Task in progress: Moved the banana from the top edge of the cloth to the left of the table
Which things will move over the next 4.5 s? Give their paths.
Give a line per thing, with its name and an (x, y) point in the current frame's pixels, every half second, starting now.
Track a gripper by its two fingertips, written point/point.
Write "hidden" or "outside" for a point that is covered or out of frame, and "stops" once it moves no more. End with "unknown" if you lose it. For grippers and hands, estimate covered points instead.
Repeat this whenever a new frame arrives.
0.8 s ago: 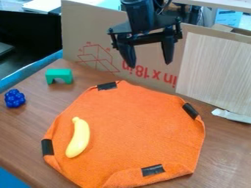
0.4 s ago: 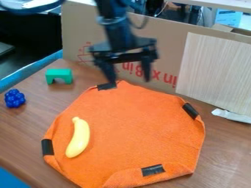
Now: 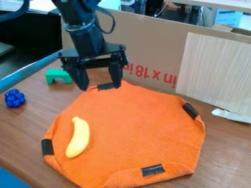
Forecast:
yellow toy banana: (79, 138) (79, 138) (79, 138) (72, 137) (69, 138) (63, 113) (50, 91) (48, 93) (46, 95) (44, 97)
black robot gripper: (84, 91)/(117, 88) (65, 111)/(99, 112) (53, 129)/(86, 131) (60, 142)/(89, 141) (60, 142)/(82, 141) (54, 118)/(78, 114) (43, 99)/(64, 93) (40, 100)/(62, 93) (38, 101)/(60, 93) (35, 102)/(58, 93)

